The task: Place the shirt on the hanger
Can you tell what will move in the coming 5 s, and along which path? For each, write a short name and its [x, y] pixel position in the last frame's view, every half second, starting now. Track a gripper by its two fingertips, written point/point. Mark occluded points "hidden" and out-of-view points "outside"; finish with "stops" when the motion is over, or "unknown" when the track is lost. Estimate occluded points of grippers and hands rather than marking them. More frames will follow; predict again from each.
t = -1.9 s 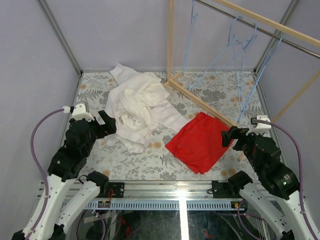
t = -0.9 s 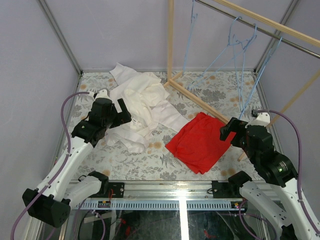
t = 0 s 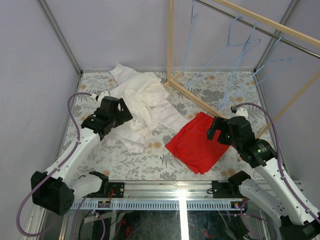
white collared shirt: [141, 111] [141, 111] [141, 111] [139, 109] [134, 106] [127, 101] [134, 115] [133, 120] [133, 122] [133, 122] [142, 113]
robot's left gripper: [114, 121]/[129, 113] [110, 135]/[124, 124] [116, 133]/[124, 127] [111, 118]/[111, 118] [98, 74]/[98, 74] [100, 49]/[100, 49] [123, 97]/[123, 97] [107, 113]/[115, 108] [95, 109]/[109, 100] stops
robot's right gripper: [208, 132]/[225, 135] [207, 134]/[225, 137] [205, 135]/[222, 138] [206, 136]/[223, 138] [205, 134]/[222, 137] [203, 133]/[220, 134] [192, 135]/[206, 133] [170, 144]/[182, 138] [137, 152]/[149, 142] [132, 143]/[138, 140] [153, 113]/[153, 113]

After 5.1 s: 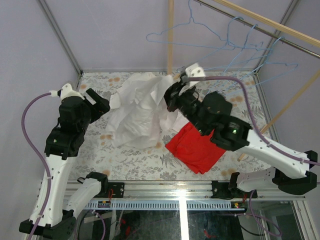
white collared shirt: [144, 111] [175, 113] [193, 145] [191, 155] [191, 156] [191, 156] [191, 155] [192, 150] [183, 109] [169, 121] [165, 144]
cream garment: [141, 101] [139, 104] [141, 107] [141, 107] [131, 109] [100, 115] [75, 138] [82, 152] [83, 155] stops
blue wire hanger: [259, 74] [259, 74] [259, 74] [259, 74] [260, 75] [260, 75] [261, 76] [261, 78] stops
robot's left gripper: [92, 109]/[107, 100] [97, 109]/[112, 100] [122, 107]/[139, 101] [128, 101]/[144, 99] [123, 108]/[124, 107] [78, 106]/[78, 106] [48, 124]/[54, 115] [65, 119]/[80, 104] [81, 103]/[98, 94] [89, 97]/[106, 90] [125, 105]/[143, 105]
robot's right gripper: [160, 85]/[160, 85] [195, 69]/[195, 69] [204, 119]/[204, 119] [197, 130]/[197, 130] [197, 133]/[197, 133] [196, 133]/[196, 133] [190, 134]/[190, 134] [195, 123]/[195, 123] [202, 55]/[202, 55] [176, 67]/[176, 67] [173, 112]/[173, 112]

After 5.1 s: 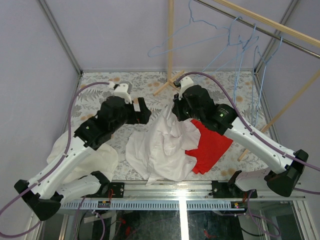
robot's left gripper: [132, 109]/[149, 110] [148, 108]/[164, 113] [161, 114]/[173, 120] [163, 111]/[163, 111] [158, 103]/[158, 103] [154, 102]/[154, 102] [151, 102]/[151, 102] [151, 103]/[151, 103] [134, 118]/[150, 118] [135, 120]/[150, 123] [129, 117]/[143, 119]
robot's right gripper: [174, 111]/[174, 111] [172, 115]/[172, 115] [168, 116]/[168, 116] [168, 117]/[168, 117] [171, 128]/[181, 126] [169, 137]/[179, 137] [173, 135]/[183, 136] [166, 145]/[173, 147] [174, 133]/[174, 133] [174, 131]/[174, 131] [177, 129]/[177, 129]

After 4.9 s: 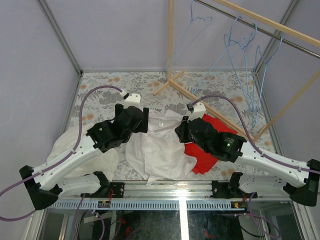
white collared shirt: [160, 146] [160, 146] [160, 146] [160, 144] [157, 93] [161, 84] [167, 122] [170, 143] stops
blue wire hanger: [261, 80] [261, 80] [261, 80] [261, 80] [261, 79] [260, 76] stops
robot's left gripper: [129, 118]/[145, 120] [135, 115]/[146, 117] [148, 112]/[153, 113] [148, 113]/[148, 113] [127, 48]/[127, 48] [115, 40]/[115, 40] [127, 80]/[127, 80] [144, 128]/[144, 128] [148, 129]/[149, 129] [142, 125]/[153, 124] [139, 122]/[151, 121]
robot's right gripper: [177, 129]/[177, 129] [177, 126]/[177, 126] [177, 126]/[177, 126] [178, 124]/[178, 124] [183, 59]/[183, 59] [186, 36]/[186, 36] [177, 82]/[177, 82] [185, 127]/[185, 127] [182, 132]/[187, 131] [180, 132]/[191, 128] [181, 133]/[193, 126]

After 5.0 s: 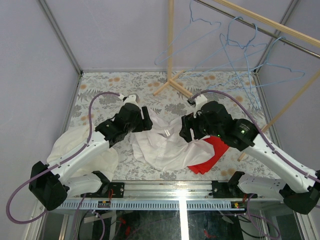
robot's left gripper: [140, 123]/[151, 122] [134, 119]/[148, 117] [132, 119]/[146, 117] [134, 121]/[147, 119] [135, 121]/[149, 119] [138, 118]/[152, 117] [160, 104]/[175, 105] [193, 102]/[209, 105] [213, 108]/[230, 114] [224, 114]/[240, 121] [228, 114]/[245, 122]
robot's right gripper: [181, 134]/[192, 128] [202, 112]/[217, 106] [250, 103]/[269, 101] [258, 106]/[279, 109] [235, 111]/[254, 109] [269, 111]/[288, 116] [267, 119]/[276, 122] [259, 121]/[267, 123] [258, 121]/[266, 123] [261, 120]/[271, 123] [253, 109]/[269, 114]

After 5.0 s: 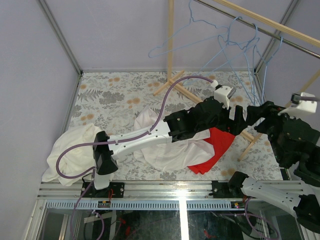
blue wire hanger: [262, 80] [261, 80] [261, 80] [261, 78] [260, 77] [260, 76] [260, 77] [259, 79] [262, 77] [268, 71] [270, 71]
robot's left gripper: [228, 115]/[245, 122] [222, 119]/[238, 126] [208, 122]/[224, 128] [204, 124]/[220, 130] [203, 125]/[218, 130] [202, 125]/[218, 130] [201, 125]/[217, 131] [198, 124]/[213, 130] [197, 125]/[212, 131] stops
robot's right gripper: [249, 106]/[265, 110] [244, 71]/[267, 72] [212, 71]/[233, 65] [239, 68]/[256, 69] [254, 67]/[271, 71] [252, 73]/[266, 77] [255, 72]/[259, 74] [261, 73]/[261, 73] [265, 72]/[266, 72] [270, 70]/[270, 70] [275, 68]/[276, 68]

